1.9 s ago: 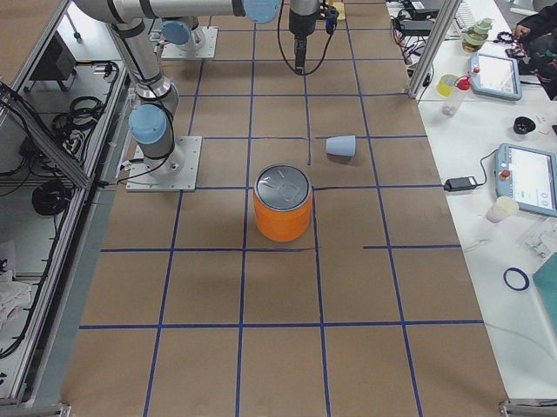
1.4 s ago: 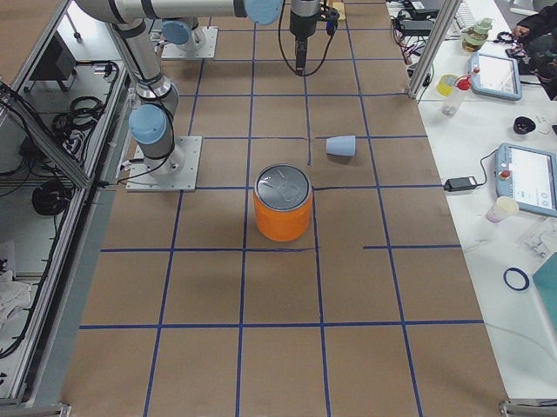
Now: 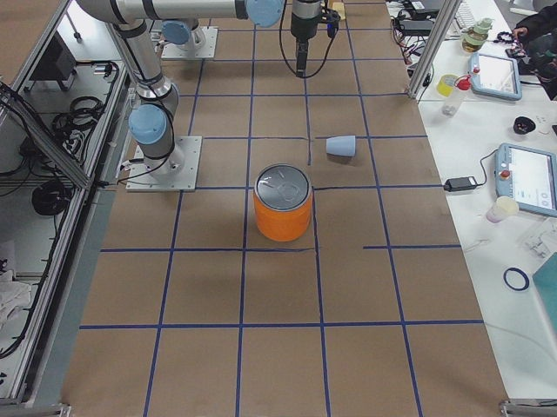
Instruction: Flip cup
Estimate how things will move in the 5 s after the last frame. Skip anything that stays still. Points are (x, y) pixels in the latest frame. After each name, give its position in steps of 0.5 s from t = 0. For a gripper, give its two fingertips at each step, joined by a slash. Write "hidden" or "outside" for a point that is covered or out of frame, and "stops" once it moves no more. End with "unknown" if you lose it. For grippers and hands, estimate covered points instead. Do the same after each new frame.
light blue cup: (341, 146) (341, 146) (341, 146) (341, 146) (341, 146) (343, 137) (347, 122) (338, 102) (327, 83) (318, 72) (314, 75)
robot's right gripper: (300, 59)/(299, 76) (307, 71)/(304, 89) (333, 102)/(330, 119) (345, 126)/(342, 143) (346, 137)/(343, 153) (344, 141)/(342, 155) (348, 122)/(351, 137) (337, 84)/(350, 93) (320, 69)/(336, 71) (310, 71)/(326, 70) (306, 75)/(322, 75)

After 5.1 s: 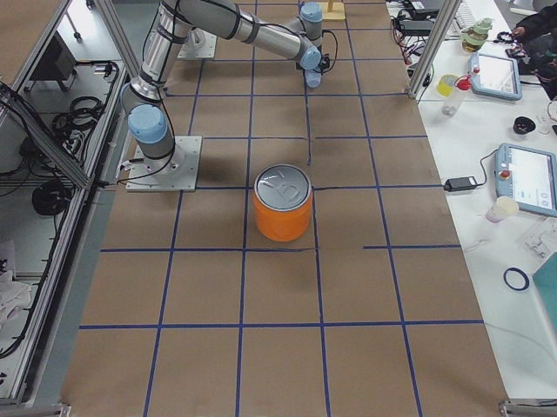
light blue cup: (312, 76) (313, 76) (313, 76) (314, 75) (314, 75) (314, 74) (314, 74) (314, 74) (315, 73) (317, 64) (320, 51)
robot's left gripper: outside outside outside outside (314, 30)/(317, 29) (319, 52)/(322, 48) (318, 64)/(321, 60) (314, 69)/(318, 64) (316, 69)/(317, 67) (318, 65)/(318, 65) (321, 54)/(321, 54)
robot's right gripper: (305, 75)/(322, 75) (306, 70)/(325, 69) (311, 70)/(330, 74) (312, 93)/(321, 107) (301, 85)/(303, 101) (296, 74)/(297, 91) (297, 72)/(298, 89) (299, 72)/(300, 88) stops

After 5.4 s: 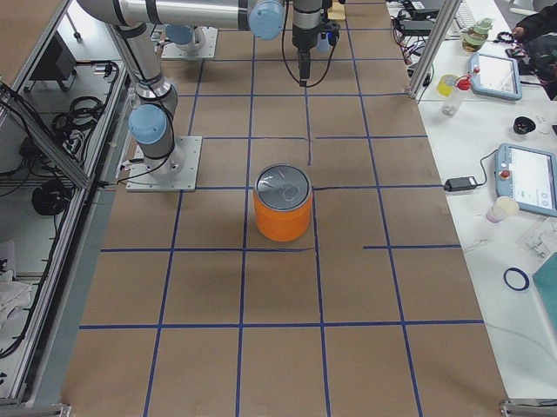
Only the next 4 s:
light blue cup: (323, 40) (332, 33) (338, 29) stops
robot's left gripper: (324, 40)/(324, 40) (333, 29)/(333, 29) (337, 34)/(337, 34) (336, 34)/(336, 34) (335, 32)/(333, 37) (334, 15)/(330, 26) outside/(319, 5) outside outside

